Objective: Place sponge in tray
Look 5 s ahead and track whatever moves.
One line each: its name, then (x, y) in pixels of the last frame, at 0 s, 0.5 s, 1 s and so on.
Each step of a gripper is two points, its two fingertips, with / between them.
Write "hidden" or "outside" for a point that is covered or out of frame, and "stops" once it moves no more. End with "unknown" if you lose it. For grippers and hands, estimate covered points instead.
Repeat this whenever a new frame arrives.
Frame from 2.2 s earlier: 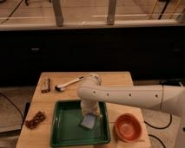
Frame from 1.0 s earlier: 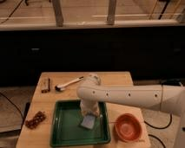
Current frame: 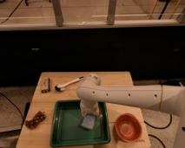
robot's right gripper: (89, 117)/(87, 117) (89, 117)/(87, 117) (89, 117)/(87, 117) (89, 117)/(87, 117) (89, 117)/(86, 117) (89, 117)/(86, 118) (89, 118)/(86, 118) (88, 118)/(86, 118) (89, 118)/(86, 118) (90, 118)/(84, 118) (96, 117)/(77, 119)

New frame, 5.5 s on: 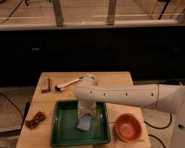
blue-gray sponge: (85, 122) (89, 122) stops

